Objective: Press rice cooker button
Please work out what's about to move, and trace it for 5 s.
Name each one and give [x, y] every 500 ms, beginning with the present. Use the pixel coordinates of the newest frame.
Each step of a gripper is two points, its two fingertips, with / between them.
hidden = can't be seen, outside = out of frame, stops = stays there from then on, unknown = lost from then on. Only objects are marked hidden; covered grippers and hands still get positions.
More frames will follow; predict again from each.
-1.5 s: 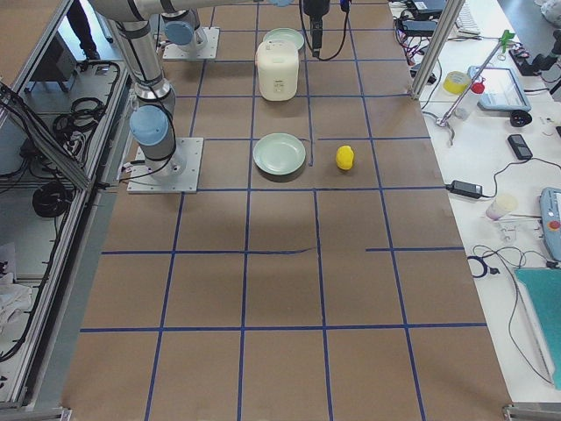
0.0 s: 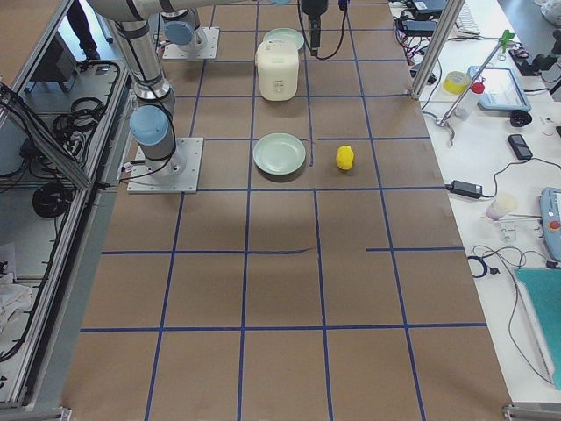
white rice cooker lid: [277, 52] [277, 52] [277, 52] [277, 52] [277, 52] [277, 52] [277, 52] [277, 52] [277, 50] [277, 45] [277, 39]
black gripper: [315, 55]/[315, 54] [304, 53]/[304, 53] [293, 52]/[293, 51] [286, 53]/[286, 52] [283, 56]/[283, 55] [280, 58]/[280, 58] [280, 60]/[280, 59] [280, 62]/[280, 61] [282, 61]/[282, 60] [289, 57]/[289, 56] [298, 55]/[298, 54]

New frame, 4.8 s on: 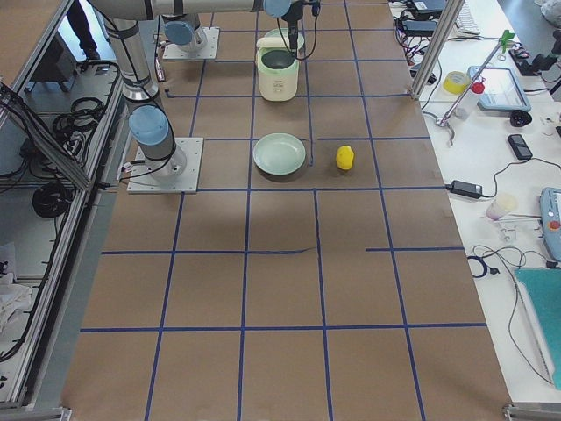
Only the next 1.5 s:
white rice cooker lid: [277, 41] [277, 35] [277, 28] [277, 24]
black gripper: [294, 54]/[294, 54] [304, 56]/[304, 55] [314, 57]/[314, 56] [322, 58]/[322, 57]

